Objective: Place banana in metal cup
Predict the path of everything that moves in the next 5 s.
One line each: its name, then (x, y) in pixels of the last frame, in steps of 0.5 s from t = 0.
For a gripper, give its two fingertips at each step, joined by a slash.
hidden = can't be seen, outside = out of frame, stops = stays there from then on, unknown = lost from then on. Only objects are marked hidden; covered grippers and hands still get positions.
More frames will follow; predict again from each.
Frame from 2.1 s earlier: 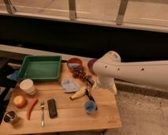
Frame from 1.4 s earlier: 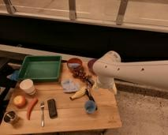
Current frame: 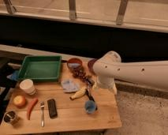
robot's right gripper: (96, 89)/(116, 92) (87, 87)/(107, 87) (71, 85)/(91, 84) (66, 85)/(85, 84) (67, 87)/(86, 87) (68, 91)/(86, 92) (68, 91)/(85, 93) (68, 91)/(85, 93) (69, 92)/(86, 94) (69, 93)/(86, 96) (71, 96)/(84, 98)

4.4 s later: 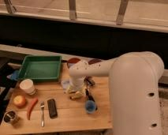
yellow banana: (79, 94) (79, 94) (79, 93) (77, 91) (73, 88) (65, 89) (58, 93) (51, 96) (34, 102) (31, 104) (29, 103)
robot's right gripper: (69, 93)/(85, 95) (69, 96)/(85, 98) (74, 96)/(80, 97) (77, 93)/(80, 93) (74, 89)/(78, 89) (62, 91)/(66, 91) (55, 95)/(59, 95) (49, 99)/(53, 99) (31, 107)/(35, 105) (28, 108)/(33, 107) (27, 107)/(32, 105)

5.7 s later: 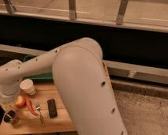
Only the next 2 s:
yellow banana: (9, 106) (5, 111) (6, 113) (11, 111) (9, 113)
robot's right gripper: (8, 109)/(13, 106) outside/(0, 117) (5, 117)/(10, 114) (5, 119)/(17, 111) (0, 123)/(14, 114)

